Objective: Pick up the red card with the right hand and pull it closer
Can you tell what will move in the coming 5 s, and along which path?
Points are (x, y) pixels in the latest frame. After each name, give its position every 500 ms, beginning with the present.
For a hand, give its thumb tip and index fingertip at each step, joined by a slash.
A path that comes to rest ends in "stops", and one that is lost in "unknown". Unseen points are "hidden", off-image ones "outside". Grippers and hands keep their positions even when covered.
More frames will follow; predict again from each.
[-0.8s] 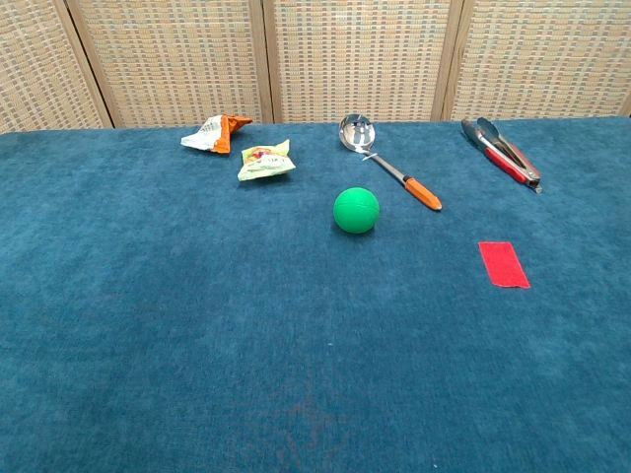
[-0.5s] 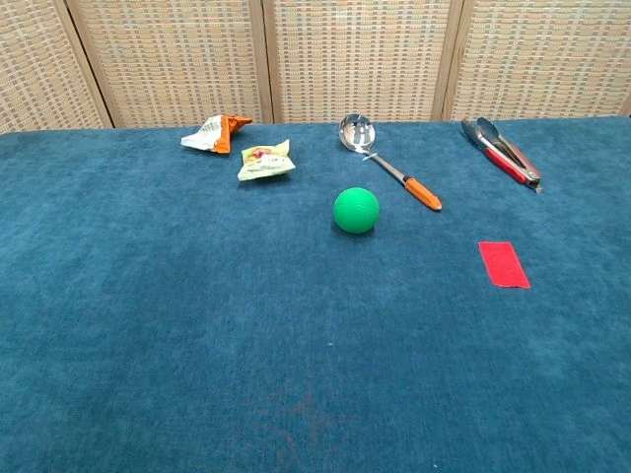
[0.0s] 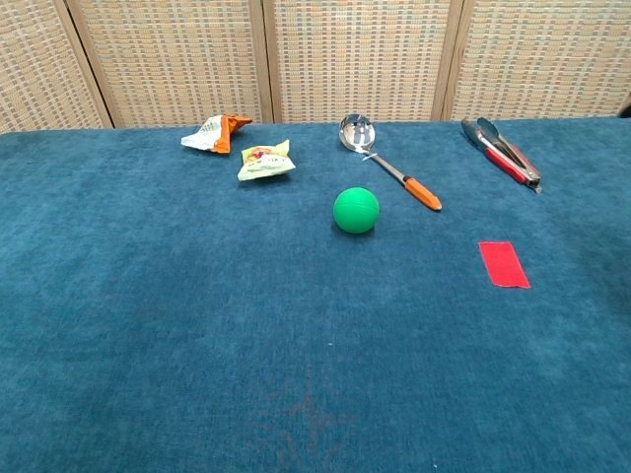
right robot hand: outside (540, 196)/(516, 188) (517, 230)/(494, 221) (505, 246)/(484, 237) (510, 254)/(489, 247) (522, 213)/(492, 196) (514, 218)/(488, 197) (502, 252)/(485, 235) (500, 258)/(487, 245) (499, 254)/(492, 247) (500, 253)/(494, 247)

